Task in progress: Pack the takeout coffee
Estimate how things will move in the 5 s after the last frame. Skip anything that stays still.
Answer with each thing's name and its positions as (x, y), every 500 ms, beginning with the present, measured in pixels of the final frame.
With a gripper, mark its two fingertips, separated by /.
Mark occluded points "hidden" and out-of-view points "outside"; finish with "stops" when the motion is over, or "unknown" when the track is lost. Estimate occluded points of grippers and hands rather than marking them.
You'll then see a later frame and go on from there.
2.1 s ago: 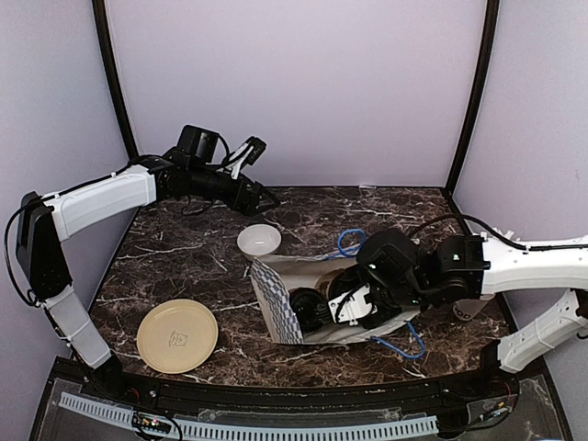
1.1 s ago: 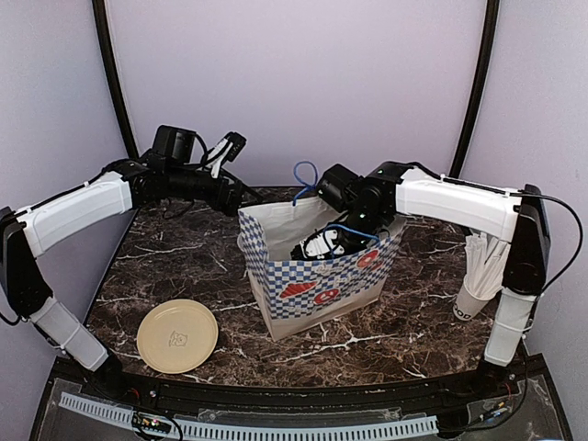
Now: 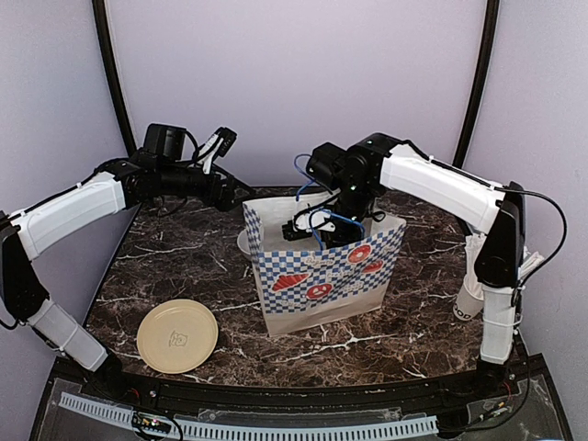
white paper cup of straws: (471, 300) (471, 300) (471, 300) (471, 300) (471, 300) (471, 300) (469, 298) (468, 284) (464, 278) stops
white wrapped straw: hidden hidden (487, 271) (487, 271) (487, 271) (487, 270) (489, 261) (509, 203) (480, 172) (416, 163) (385, 178)
white wrapped straw: hidden hidden (492, 274) (492, 274) (492, 274) (492, 273) (492, 266) (471, 275) (424, 289) (403, 294) (402, 294)
robot's left gripper: (233, 179)/(254, 193) (222, 156)/(246, 172) (216, 132)/(241, 146) (217, 141)/(242, 154) (217, 151)/(241, 167) (216, 152)/(239, 168) (214, 149)/(236, 166) (214, 152)/(237, 169) (215, 156)/(237, 174) (211, 158)/(236, 177) (212, 165)/(238, 183)
robot's right gripper: (332, 276)/(326, 242) (328, 239)/(324, 198) (411, 163)/(423, 127) (489, 209)/(498, 199) (490, 232)/(502, 222) (487, 255)/(497, 245) (491, 263)/(492, 262) (528, 169)/(528, 168) (508, 156)/(508, 155) (449, 130)/(449, 129) (419, 143)/(419, 142)

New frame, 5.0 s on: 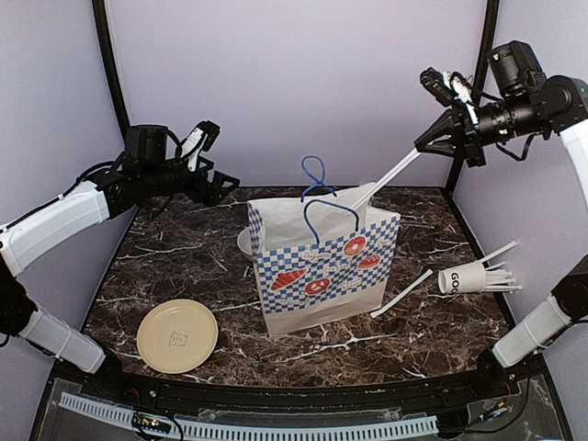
white paper cup of straws: (462, 278) (462, 278) (462, 278) (462, 278) (461, 279) (458, 279) (454, 280) (453, 278) (462, 265) (459, 257) (457, 245)
robot's right gripper: (416, 147)/(416, 146) (392, 173)/(395, 158) (459, 224)/(469, 218) (487, 263)/(499, 263) (480, 274)/(490, 273) (474, 276)/(478, 275) (475, 275)/(476, 274) (475, 274)/(475, 274) (484, 259)/(484, 259) (475, 250)/(475, 250) (468, 238)/(469, 237)

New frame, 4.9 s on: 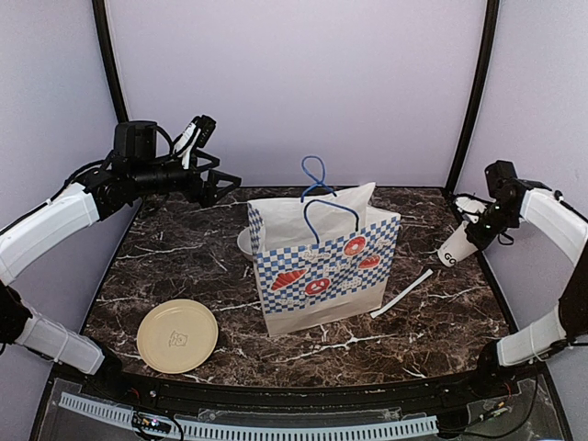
blue checkered paper bag: (322, 261) (322, 261) (322, 261) (322, 261) (322, 261) (316, 260) (301, 257) stops
white wrapped straw: (402, 294) (402, 294) (402, 294) (402, 294) (402, 294) (402, 293) (403, 296) (413, 276) (394, 182) (349, 132) (309, 189)
robot's left gripper: (218, 162)/(239, 182) (218, 164)/(239, 182) (219, 164)/(240, 183) (219, 164)/(240, 183) (220, 166)/(240, 184) (223, 173)/(244, 192) stops
robot's right gripper: (470, 239)/(470, 238) (458, 234)/(459, 233) (454, 239)/(456, 234) (450, 244)/(455, 233) (430, 282)/(428, 270) (415, 291)/(413, 281) (423, 297)/(423, 296) (437, 302)/(437, 301) (420, 170)/(420, 169) (353, 146)/(353, 145) (321, 186)/(319, 181)

